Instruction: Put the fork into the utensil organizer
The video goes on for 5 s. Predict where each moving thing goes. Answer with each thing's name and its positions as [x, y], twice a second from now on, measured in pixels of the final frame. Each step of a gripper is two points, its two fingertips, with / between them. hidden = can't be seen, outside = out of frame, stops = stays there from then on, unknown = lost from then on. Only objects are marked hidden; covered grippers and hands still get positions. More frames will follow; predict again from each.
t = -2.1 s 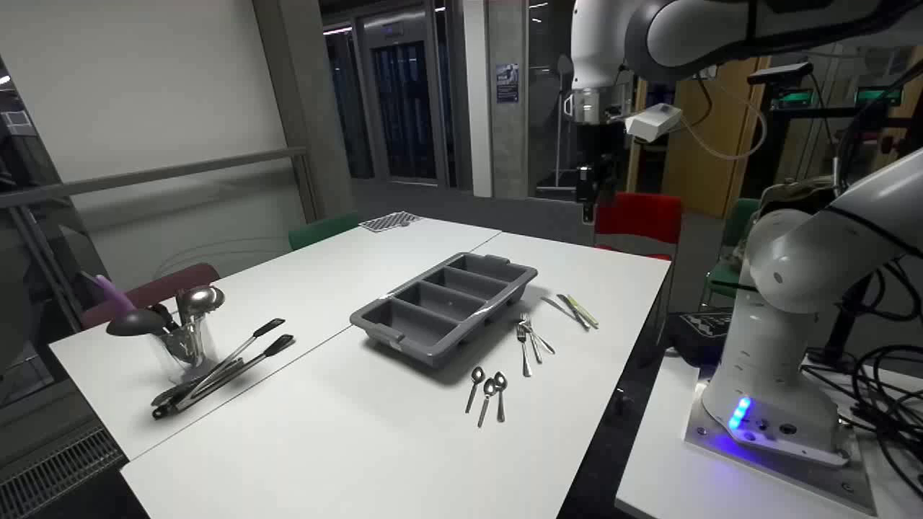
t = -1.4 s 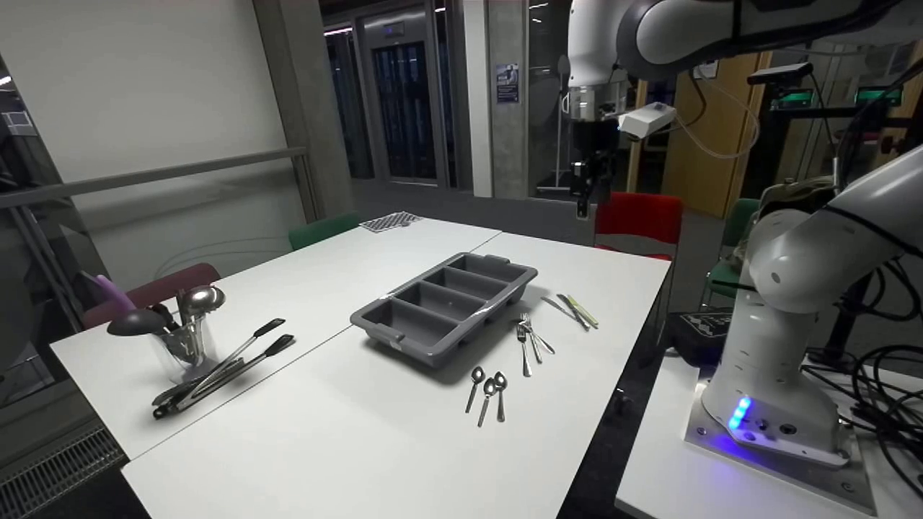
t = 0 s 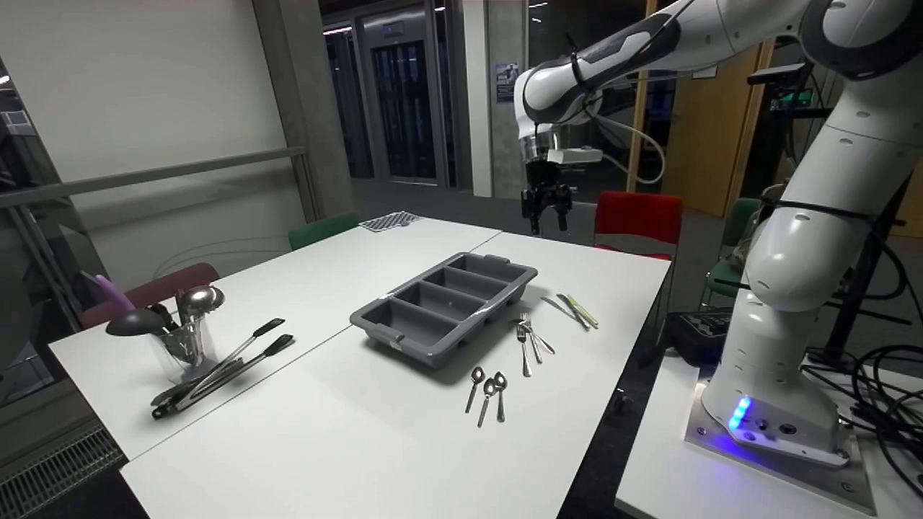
gripper: [563, 230]/[539, 237] [551, 266]/[527, 276] [547, 298]/[524, 310] [556, 316]/[533, 329] [557, 321]/[530, 335] [561, 314]/[534, 327] [563, 312]/[536, 325] [558, 311]/[528, 317] [558, 319]/[529, 326] [557, 321]/[528, 329] [551, 316]/[523, 323]

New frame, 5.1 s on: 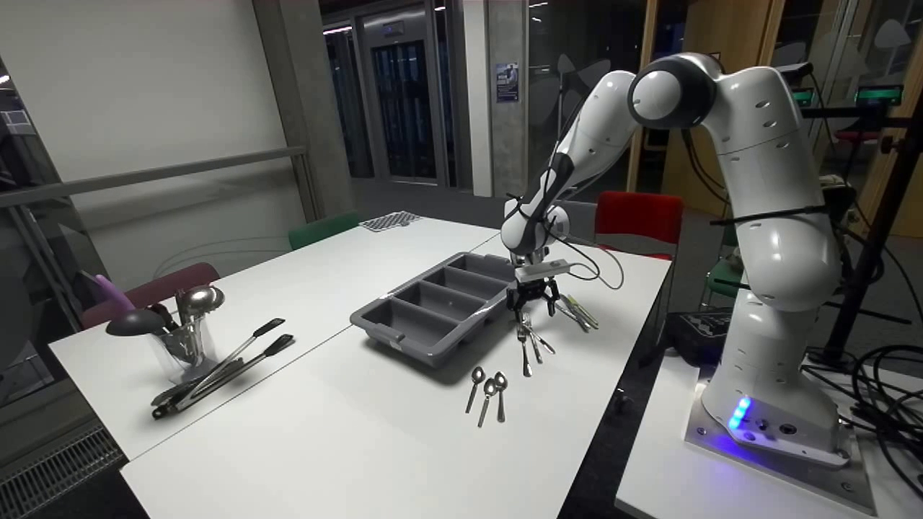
silver fork: [538, 337] [538, 337] [538, 337] [539, 335] [539, 334] [542, 331] [547, 325] [552, 311] [559, 290] [560, 280] [560, 278]
silver fork: [524, 350] [524, 350] [524, 350] [511, 341] [505, 336] stops
gripper: [550, 315]/[522, 322] [550, 317]/[522, 325] [547, 323]/[525, 330] [538, 328]/[532, 329] [536, 328]/[535, 328] [538, 327]/[538, 327] [544, 325]/[543, 325] [547, 305]/[546, 306] [552, 285]/[552, 285] [551, 277]/[551, 277] [552, 277]/[552, 277]

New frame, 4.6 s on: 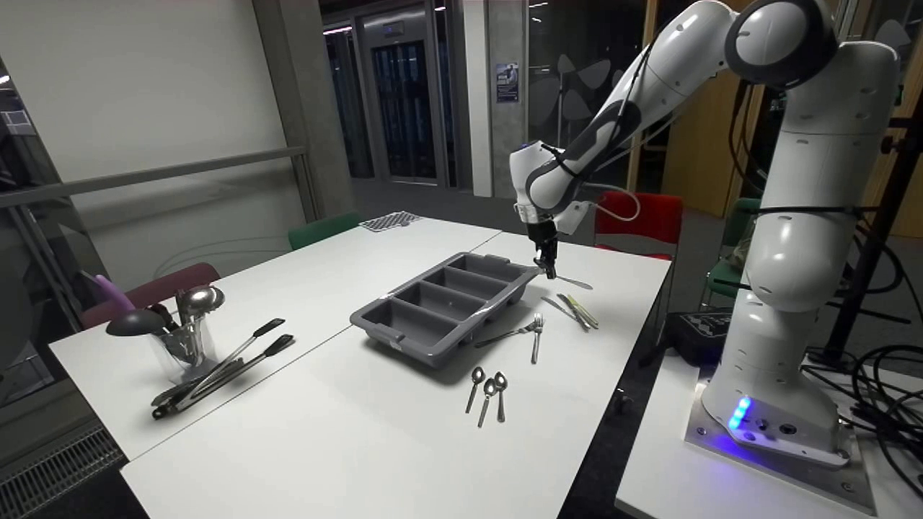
silver fork: [560, 278] [560, 278] [560, 278] [558, 261] [537, 227] [515, 223] [493, 223] [477, 231] [467, 246] [463, 259] [466, 269]
gripper: [551, 277]/[551, 277] [552, 277]/[552, 277] [552, 277]/[552, 277] [555, 263]/[555, 264] [536, 225]/[536, 225] [507, 216]/[506, 217] [489, 217]/[488, 218] [477, 231]/[477, 231] [466, 246]/[466, 246] [463, 262]/[462, 262] [464, 269]/[464, 269]

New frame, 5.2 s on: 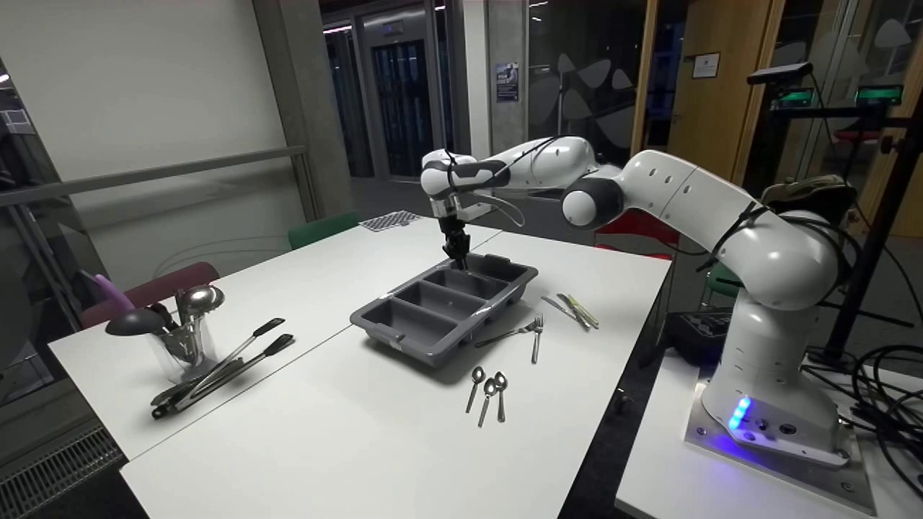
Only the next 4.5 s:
gripper: [466, 269]/[464, 270] [473, 261]/[462, 268] [485, 238]/[469, 249] [469, 243]/[452, 255] [458, 248]/[440, 262] [461, 252]/[443, 266] [463, 276]/[444, 290] [465, 268]/[442, 283] [477, 253]/[453, 269] [484, 245]/[459, 256]

